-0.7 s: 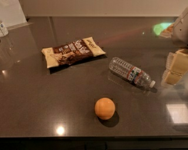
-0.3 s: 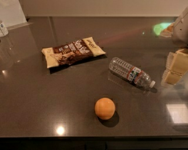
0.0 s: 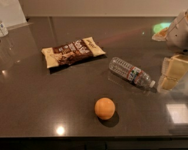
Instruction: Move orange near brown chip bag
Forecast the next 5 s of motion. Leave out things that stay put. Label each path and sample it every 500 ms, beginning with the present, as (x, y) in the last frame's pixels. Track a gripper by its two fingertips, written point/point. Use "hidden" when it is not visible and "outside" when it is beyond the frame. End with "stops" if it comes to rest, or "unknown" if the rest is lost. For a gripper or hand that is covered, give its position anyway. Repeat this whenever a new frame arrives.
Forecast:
orange: (105, 109) (105, 109) (105, 109) (105, 109) (105, 109) (105, 108) (104, 105) (94, 92) (81, 77) (77, 68) (82, 62)
robot gripper: (160, 91)/(153, 38) (144, 105)/(132, 50) (126, 121)/(113, 63) (119, 134)/(104, 74) (114, 136)/(100, 84) (109, 131)/(99, 91) (105, 118)/(100, 95) (94, 105)/(91, 82) (80, 89)/(79, 67) (76, 79)/(76, 59) (81, 72)/(82, 55)

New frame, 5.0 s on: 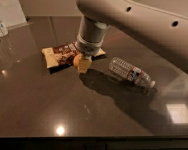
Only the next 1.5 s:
orange: (82, 62) (85, 62) (86, 62) (87, 62)
robot gripper: (81, 72)/(82, 55) (84, 72)/(85, 55) (85, 72)/(86, 55) (86, 72)/(87, 55)

